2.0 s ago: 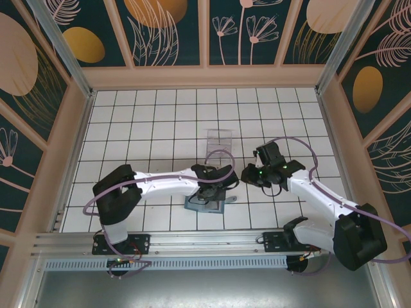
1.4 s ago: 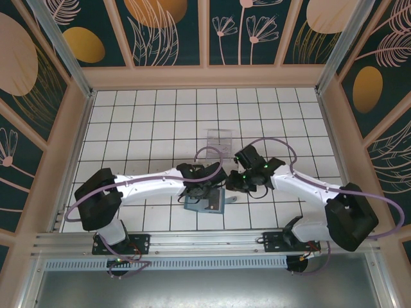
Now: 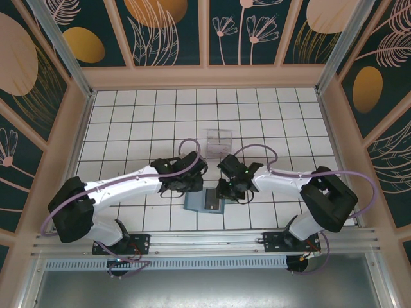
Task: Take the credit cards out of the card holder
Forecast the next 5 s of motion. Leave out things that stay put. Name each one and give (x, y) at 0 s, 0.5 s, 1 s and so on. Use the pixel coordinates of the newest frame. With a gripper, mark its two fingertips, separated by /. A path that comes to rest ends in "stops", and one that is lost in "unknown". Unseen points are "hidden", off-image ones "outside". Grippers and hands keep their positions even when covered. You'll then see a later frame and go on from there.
robot's left gripper: (195, 185)/(199, 185) (205, 197)/(206, 197) (203, 197)/(204, 197) (203, 195)/(204, 194) (203, 196)/(205, 195) (202, 197)/(204, 196) stops

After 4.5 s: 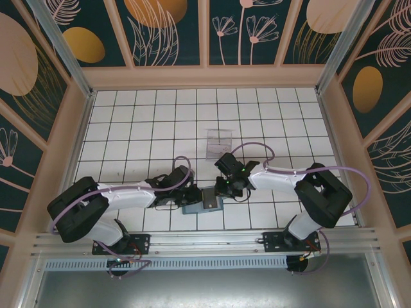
black credit card: (209, 198) (209, 198) (209, 198) (209, 198) (208, 198) (205, 199) (207, 199) (209, 199) (207, 199) (201, 197) (198, 182)
robot's left gripper: (199, 199)/(202, 198) (201, 199)/(204, 198) (202, 199)/(205, 198) (203, 199)/(204, 199) (202, 199)/(202, 199) (198, 200)/(198, 200) (200, 200)/(201, 200) (203, 199)/(203, 199) (201, 199)/(201, 199) (195, 196)/(195, 196) (193, 181)/(193, 182)

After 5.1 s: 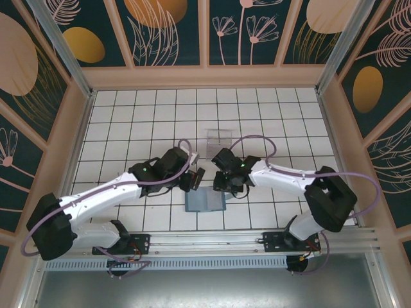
black credit card: (198, 179) hidden hidden (220, 133) (217, 136) stops
robot's left gripper: (194, 177)/(195, 178) (206, 160)/(207, 160) (219, 135)/(219, 135) (219, 130)/(219, 131) (217, 136)/(217, 137) (215, 136)/(215, 136) (217, 124)/(216, 133) (217, 118)/(219, 127) (204, 113)/(211, 117) (197, 128)/(205, 129) (204, 169)/(209, 170)
robot's right gripper: (218, 187)/(225, 188) (239, 167)/(245, 169) (244, 168)/(251, 171) (246, 170)/(253, 173) (248, 170)/(255, 173) (247, 171)/(254, 174) (248, 171)/(254, 174) (244, 171)/(250, 173) (234, 176)/(241, 178) (231, 179)/(237, 181) (230, 181)/(236, 182)

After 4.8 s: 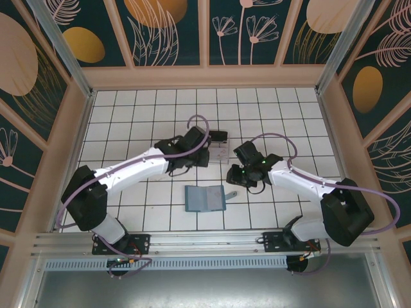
robot's left gripper: (201, 156)/(205, 156) (207, 182)/(213, 182) (210, 193)/(217, 193) (211, 194)/(221, 195) (212, 194)/(219, 194) (211, 194)/(214, 194) (209, 194)/(214, 194) (201, 193)/(207, 193) (189, 196)/(195, 196) (177, 200)/(182, 201) (166, 201)/(172, 200)
robot's right gripper: (230, 180)/(236, 181) (231, 181)/(237, 183) (238, 174)/(244, 176) (240, 174)/(246, 176) (241, 175)/(247, 176) (239, 176)/(245, 178) (228, 185)/(234, 186) (223, 188)/(230, 189) (218, 188)/(224, 189) (210, 188)/(216, 188) (198, 197)/(201, 197)

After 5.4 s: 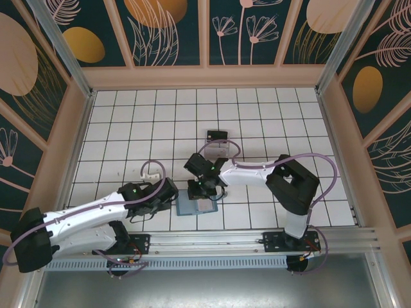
blue card holder: (197, 201) (196, 202) (195, 202) (198, 195) (199, 191) stops
pale pink credit card: (205, 200) (203, 201) (204, 201) (206, 194) (208, 190) stops
robot's left gripper: (158, 201)/(165, 199) (155, 203)/(162, 202) (155, 202)/(162, 201) (163, 193)/(173, 191) (168, 188)/(181, 185) (181, 184)/(193, 182) (203, 185)/(209, 184) (202, 185)/(206, 184) (202, 187)/(206, 186) (198, 187)/(203, 186) (195, 189)/(200, 188)
robot's right gripper: (192, 197)/(196, 197) (189, 198)/(191, 198) (191, 198)/(192, 198) (196, 192)/(197, 192) (195, 186)/(197, 186) (210, 177)/(213, 178) (219, 187)/(222, 188) (218, 189)/(222, 190) (216, 189)/(220, 190) (212, 185)/(216, 186) (211, 188)/(215, 189)

